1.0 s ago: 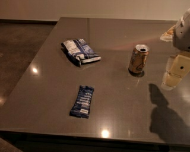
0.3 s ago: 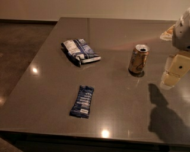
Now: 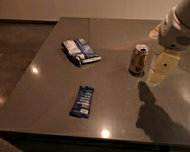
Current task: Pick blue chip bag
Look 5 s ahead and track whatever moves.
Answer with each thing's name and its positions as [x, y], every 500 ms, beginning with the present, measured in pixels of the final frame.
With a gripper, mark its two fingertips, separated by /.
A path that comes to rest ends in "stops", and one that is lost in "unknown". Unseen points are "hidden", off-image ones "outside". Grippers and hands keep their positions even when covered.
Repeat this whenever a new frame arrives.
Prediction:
blue chip bag: [80, 52] [80, 52] [80, 52] [80, 52] [80, 52] [80, 52] [80, 52] [80, 52] [79, 52] [78, 44] [76, 37]
robot gripper: [151, 85]/[149, 36] [125, 77]/[128, 33] [107, 68]/[112, 31] [94, 61]/[101, 30] [88, 60]/[95, 31] [83, 62]/[91, 35] [79, 64]/[87, 38] [77, 64]/[84, 41] [78, 63]/[83, 48] [78, 54]/[82, 41] [77, 45]/[81, 34]

